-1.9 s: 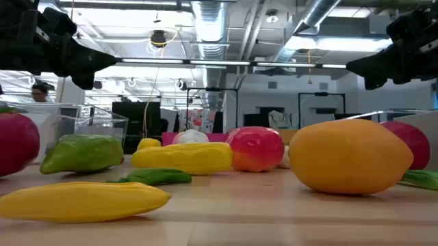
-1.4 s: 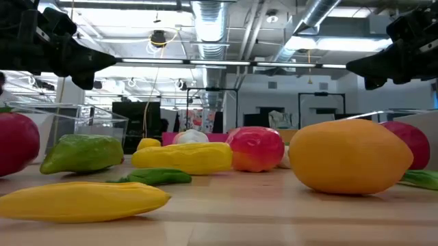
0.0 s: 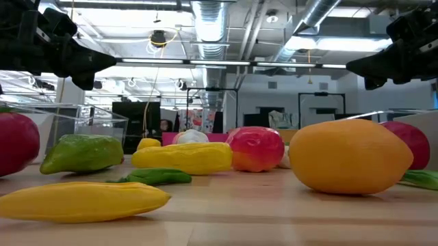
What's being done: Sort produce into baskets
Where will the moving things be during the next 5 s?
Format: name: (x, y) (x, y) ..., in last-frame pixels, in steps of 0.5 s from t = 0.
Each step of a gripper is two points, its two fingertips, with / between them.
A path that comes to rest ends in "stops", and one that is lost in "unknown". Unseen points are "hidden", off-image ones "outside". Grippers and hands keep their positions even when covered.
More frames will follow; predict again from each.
robot's left gripper: (115, 62)/(114, 62) (117, 65)/(115, 62) (120, 70)/(113, 56) (120, 71)/(113, 49) (122, 52)/(116, 31) (134, 65)/(137, 52) (132, 98)/(143, 88) (131, 127)/(149, 122) (139, 134)/(161, 130) (139, 133)/(163, 130) (144, 133)/(166, 130)

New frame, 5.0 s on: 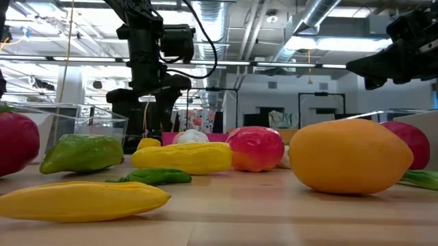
yellow lemon: (149, 148) (149, 148) (149, 148) (145, 149) (138, 149) (138, 149) (138, 148) (152, 124) (169, 94) (151, 81) (118, 74)
robot's left gripper: (144, 133)/(166, 130) (152, 134)/(165, 132) (152, 135)/(162, 133) (149, 146)/(155, 147) (140, 149)/(144, 152) (136, 149)/(138, 152) (136, 149)/(138, 151) (174, 118)/(176, 117) (177, 91)/(179, 89) (140, 85)/(140, 83) (119, 73)/(121, 72)

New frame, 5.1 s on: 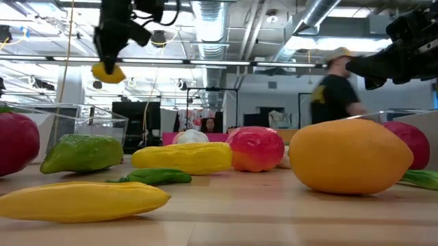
yellow lemon: (108, 72) (72, 93) (59, 137) (68, 145) stops
orange mango: (350, 156) (350, 156) (350, 156) (350, 156) (350, 156) (350, 156) (352, 156) (357, 155) (356, 156) (352, 156) (301, 146)
robot's left gripper: (105, 75)/(107, 75) (70, 94)/(69, 96) (66, 100)/(62, 104) (75, 97)/(74, 99) (88, 90)/(91, 92) (89, 91)/(92, 92) (89, 91)/(92, 92) (89, 91)/(92, 92) (93, 91)/(95, 92) (99, 91)/(100, 91) (114, 89)/(112, 89)
robot's right gripper: (346, 68)/(345, 68) (346, 67)/(345, 68) (346, 60)/(341, 65) (352, 30)/(338, 51) (344, 0)/(329, 26) outside/(307, 23) (304, 10)/(298, 57) (331, 96)/(330, 128) (342, 141)/(340, 158) (338, 143)/(337, 159) (283, 137)/(293, 152)

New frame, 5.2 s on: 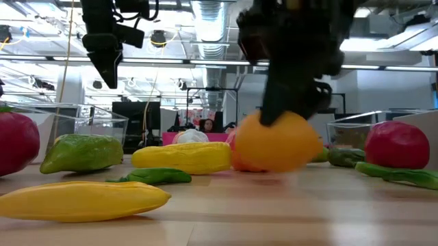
orange mango: (277, 141) (220, 81) (192, 60) (184, 49) (181, 42) (180, 40) (180, 40) (172, 46) (159, 57) (130, 74) (100, 90)
robot's left gripper: (116, 89)/(114, 89) (140, 81)/(136, 73) (162, 60)/(152, 49) (177, 46)/(170, 34) (181, 43)/(175, 29) (180, 42)/(176, 32) (180, 42)/(176, 32) (180, 42)/(176, 32) (157, 59)/(155, 53) (94, 77)/(94, 77) (81, 78)/(80, 80)
robot's right gripper: (262, 119)/(274, 139) (212, 61)/(222, 83) (188, 49)/(196, 61) (183, 41)/(192, 51) (178, 29)/(188, 38) (178, 30)/(188, 39) (178, 30)/(188, 39) (177, 28)/(190, 40) (193, 42)/(204, 51) (213, 63)/(219, 68) (217, 66)/(222, 71)

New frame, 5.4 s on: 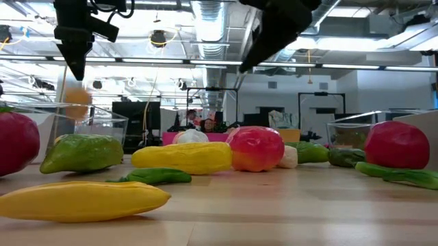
orange mango: (77, 103) (77, 142) (68, 143) stops
beige ginger root: (283, 157) (283, 157) (283, 157) (282, 156) (299, 129) (315, 102) (328, 81) hidden hidden hidden hidden
robot's left gripper: (82, 78)/(81, 80) (82, 78)/(81, 81) (85, 78)/(85, 80) (86, 78)/(85, 80) (86, 78)/(85, 80) (86, 78)/(86, 80) (88, 78)/(88, 80) (89, 78)/(89, 80) (99, 78)/(100, 79) (137, 67)/(137, 65) (169, 54)/(162, 43)
robot's right gripper: (245, 70)/(243, 73) (285, 114)/(273, 110) (298, 165)/(282, 151) (294, 165)/(284, 156) (298, 156)/(292, 152) (300, 93)/(298, 91) (343, 87)/(347, 85) (352, 96)/(358, 92) (352, 97)/(361, 93) (350, 97)/(358, 93) (342, 94)/(349, 91)

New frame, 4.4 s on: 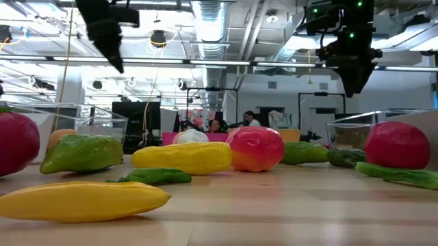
white garlic bulb: (192, 143) (192, 143) (192, 143) (198, 144) (203, 144) (208, 144) (213, 146) (217, 148) (227, 121) (240, 92) (253, 72)
red and yellow apple: (255, 149) (255, 149) (255, 149) (255, 149) (255, 149) (256, 149) (261, 149) (264, 149) (269, 149) stops
robot's left gripper: (125, 72)/(125, 72) (166, 49)/(161, 38) (167, 94)/(153, 87) (167, 141)/(158, 142) (180, 151)/(173, 153) (191, 154)/(185, 157) (198, 168)/(192, 172) (198, 169)/(196, 171) (204, 146)/(204, 147) (226, 108)/(225, 108) (229, 105)/(229, 105)
robot's right gripper: (351, 97)/(359, 93) (347, 95)/(353, 92) (318, 84)/(324, 85) (307, 69)/(310, 73) (301, 58)/(304, 65) (299, 52)/(302, 60) (296, 49)/(299, 58) (294, 48)/(297, 57) (293, 47)/(296, 56) (293, 47)/(296, 57) (294, 44)/(297, 61)

